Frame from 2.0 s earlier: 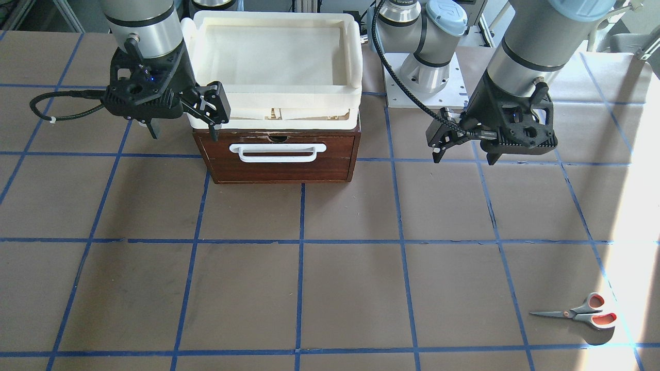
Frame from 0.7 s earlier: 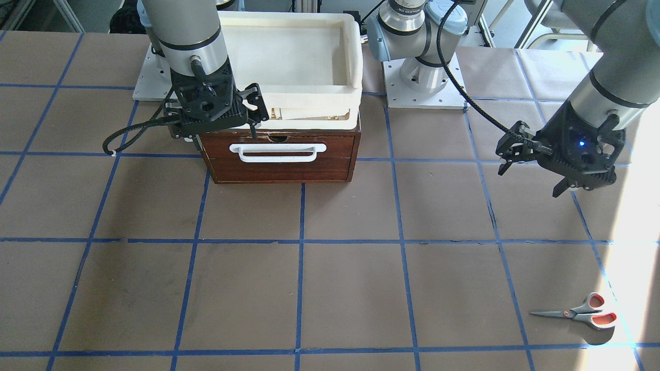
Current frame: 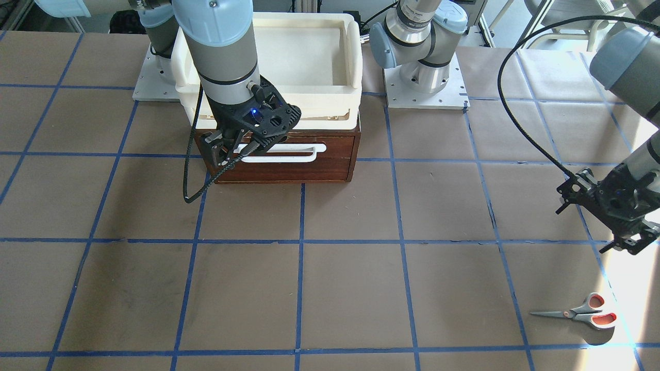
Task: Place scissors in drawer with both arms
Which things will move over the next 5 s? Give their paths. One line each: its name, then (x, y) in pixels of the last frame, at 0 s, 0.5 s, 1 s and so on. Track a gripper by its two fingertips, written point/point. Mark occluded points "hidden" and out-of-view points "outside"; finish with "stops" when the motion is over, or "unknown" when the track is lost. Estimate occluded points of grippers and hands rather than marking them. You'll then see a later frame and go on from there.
orange-handled scissors: (581, 312) (581, 312) (581, 312) (581, 312) (581, 312) (581, 312) (581, 312) (581, 312) (586, 308) (582, 297) (569, 281)
robot's left gripper: (598, 250)/(558, 214) (608, 286)/(579, 247) (604, 310)/(580, 270) (588, 321)/(568, 281) (581, 324)/(563, 286) (577, 326)/(561, 289) (576, 324)/(562, 291) (576, 323)/(567, 300) (581, 318)/(575, 304) (583, 308)/(577, 294) (569, 292)/(563, 277)
robot's right gripper: (265, 132)/(231, 162) (260, 131)/(242, 171) (266, 150)/(251, 190) (276, 154)/(263, 193) (276, 154)/(269, 196) (273, 150)/(269, 191) (271, 148)/(270, 188) (272, 149)/(271, 185) (272, 147)/(271, 184) (273, 152)/(272, 184) (272, 155)/(271, 183)

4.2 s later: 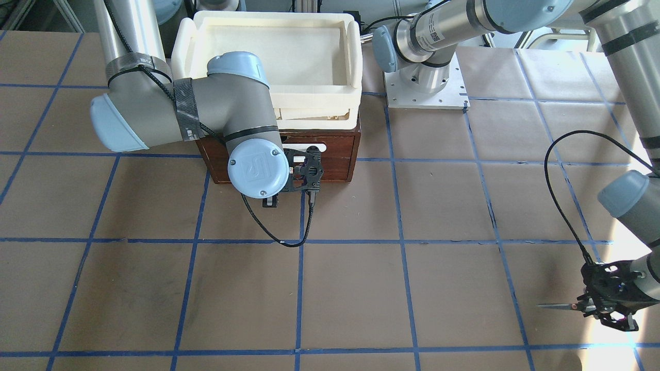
orange-handled scissors: (589, 306) (576, 290) (563, 273) (551, 257) (545, 253) (539, 250) (533, 246) stops
robot's left gripper: (584, 315)/(578, 301) (577, 301)/(570, 286) (567, 283)/(560, 268) (554, 267)/(548, 251) (543, 258)/(536, 243) (540, 256)/(534, 240) (538, 257)/(532, 241) stops
robot's right gripper: (272, 149)/(272, 185) (272, 154)/(272, 182) (272, 157)/(272, 185) (275, 166)/(275, 194) (275, 169)/(276, 198) (273, 163)/(273, 191) (273, 165)/(273, 192) (273, 170)/(274, 192) (274, 175)/(275, 193) (276, 181)/(277, 199) (277, 188)/(278, 206)

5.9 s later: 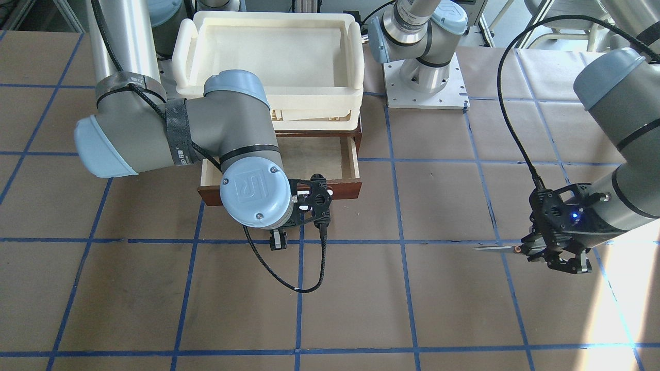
orange-handled scissors: (524, 247) (519, 247) (515, 246) (510, 245) (482, 232) (449, 217) (371, 193) (347, 185) (322, 177) (304, 172) (304, 175)
robot's left gripper: (529, 258)/(523, 243) (524, 258)/(519, 242) (522, 257)/(516, 241) (517, 256)/(512, 240) (504, 251)/(498, 235) (449, 228)/(444, 212) (370, 203)/(367, 188) (318, 182)/(318, 168) (300, 180)/(300, 167) stops
robot's right gripper: (277, 203)/(279, 222) (277, 212)/(279, 231) (278, 217)/(280, 238) (277, 219)/(280, 243) (266, 199)/(267, 245) (232, 151)/(208, 195) (203, 111)/(153, 135) (200, 100)/(144, 107) (201, 100)/(145, 102) (200, 102)/(144, 104) (196, 104)/(138, 105)

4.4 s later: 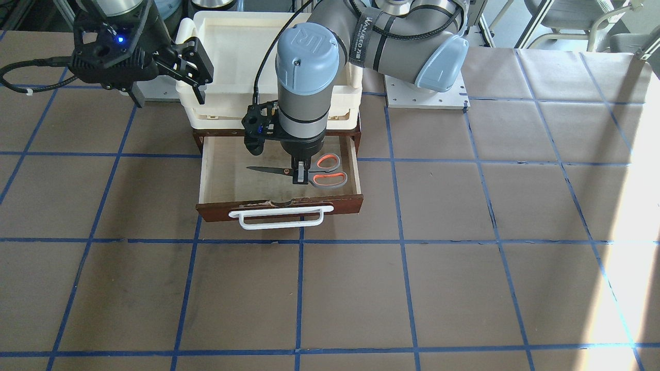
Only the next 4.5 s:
robot's left gripper: (299, 180)/(299, 167) (301, 179)/(301, 166) (298, 178)/(298, 165) (297, 184)/(298, 154) (305, 179)/(299, 148) (344, 168)/(314, 137) (404, 157)/(354, 138) (472, 148)/(420, 142) (496, 137)/(446, 135) (497, 135)/(446, 134)

